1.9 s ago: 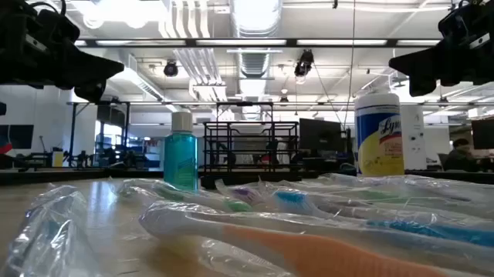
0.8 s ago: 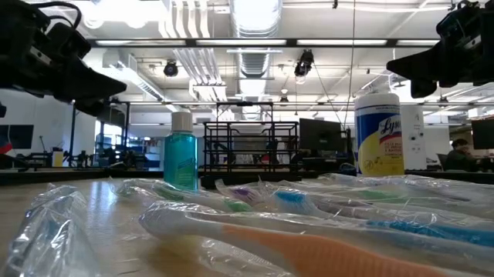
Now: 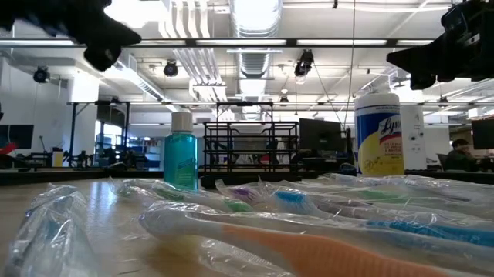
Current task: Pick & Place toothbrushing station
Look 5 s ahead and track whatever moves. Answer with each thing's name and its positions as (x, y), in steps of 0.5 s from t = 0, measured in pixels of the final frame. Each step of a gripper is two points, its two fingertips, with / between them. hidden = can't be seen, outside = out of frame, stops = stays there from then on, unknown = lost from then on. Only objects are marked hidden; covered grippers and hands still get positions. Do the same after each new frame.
blue mouthwash bottle: (181, 153) (181, 153) (181, 153) (181, 153) (181, 153) (181, 153) (181, 153) (181, 153) (179, 153) (183, 139) (199, 80)
robot's left gripper: (145, 54)/(145, 54) (171, 50)/(171, 49) (198, 47)/(200, 43) (175, 69)/(189, 54) (169, 97)/(183, 82) (173, 114)/(187, 101) (178, 133)/(191, 124) (177, 137)/(188, 129) (181, 135)/(187, 130) (182, 122)/(185, 117) (202, 51)/(201, 42)

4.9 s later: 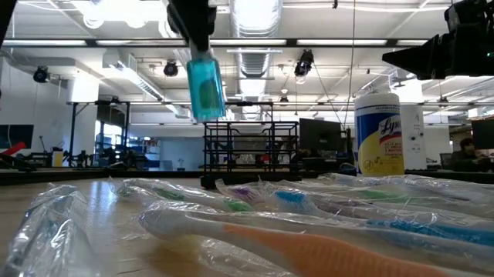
blue mouthwash bottle: (205, 82) (159, 68) (120, 61) (125, 61) (192, 36) (229, 56) (245, 81) (246, 104) (245, 123) (246, 134) (245, 140)
robot's left gripper: (203, 59)/(202, 51) (164, 20)/(159, 10) (107, 50)/(100, 40) (114, 39)/(109, 29) (181, 18)/(181, 10) (240, 40)/(238, 36) (241, 71)/(238, 69) (243, 92)/(241, 91) (243, 113)/(240, 112) (246, 120)/(244, 119) (244, 127)/(241, 127)

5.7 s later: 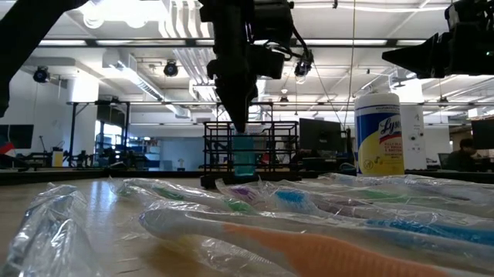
robot's left gripper: (243, 134)/(241, 134) (240, 140)/(238, 140) (241, 141)/(236, 140) (251, 119)/(247, 117) (218, 84)/(218, 84) (175, 129)/(175, 129) (195, 157)/(195, 157) (201, 174)/(201, 174) (201, 173)/(201, 173) (203, 173)/(203, 173) (207, 171)/(207, 171)
robot's right gripper: (381, 56)/(381, 56) (381, 56)/(381, 56) (381, 56)/(381, 56) (381, 56)/(381, 56) (381, 59)/(381, 59) (387, 42)/(387, 42) (368, 73)/(368, 73) (332, 69)/(332, 69) (279, 133)/(279, 133) (284, 155)/(284, 155) (289, 161)/(289, 161)

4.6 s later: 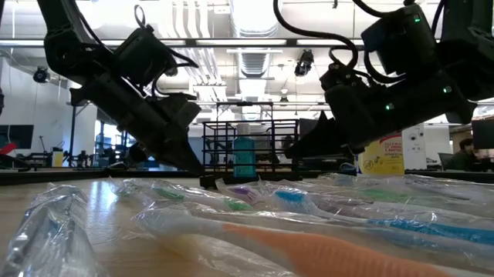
robot's left gripper: (203, 172)/(203, 172) (208, 172)/(208, 172) (210, 176)/(211, 176) (212, 176)/(212, 176) (204, 167)/(204, 167) (186, 148)/(186, 148) (189, 150)/(189, 150) (204, 160)/(204, 160) (211, 163)/(211, 163) stops
robot's right gripper: (285, 155)/(285, 155) (289, 160)/(289, 160) (290, 162)/(290, 162) (291, 162)/(291, 162) (291, 150)/(291, 150) (326, 123)/(326, 123) (344, 133)/(344, 133) (308, 155)/(308, 155) (290, 171)/(290, 171) (293, 173)/(293, 173) (300, 175)/(300, 175)

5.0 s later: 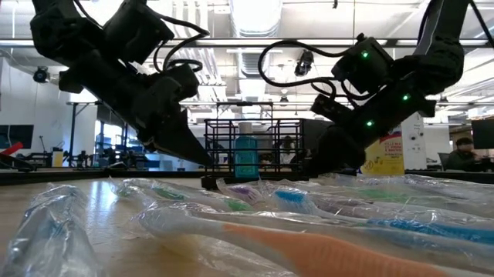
robot's left gripper: (212, 164)/(212, 164) (200, 99)/(200, 98) (145, 72)/(145, 72) (143, 79)/(143, 79) (140, 89)/(140, 89) (136, 100)/(136, 100) (136, 101)/(136, 100) (136, 101)/(136, 100) (135, 102)/(135, 102) (134, 106)/(133, 106) (134, 106)/(134, 106)
robot's right gripper: (300, 175)/(300, 175) (325, 134)/(325, 134) (355, 35)/(355, 35) outside outside outside outside outside outside outside outside

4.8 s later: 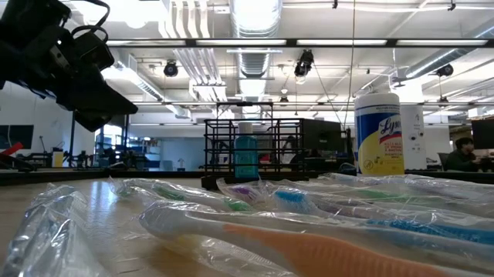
blue mouthwash bottle: hidden hidden hidden hidden (287, 42) (274, 64) (262, 83) (261, 89) (263, 108) (262, 125) (261, 135)
robot's left gripper: (134, 106)/(134, 106) (134, 106)/(134, 106) (134, 106)/(134, 106) (140, 108)/(139, 108) (144, 104)/(144, 104) (136, 122)/(136, 122) stops
robot's right gripper: outside outside outside outside (296, 24)/(294, 27) (276, 45)/(272, 47) (268, 64)/(264, 66) (265, 66)/(261, 68) (269, 87)/(264, 89) (268, 104)/(262, 106) (265, 114)/(259, 115)

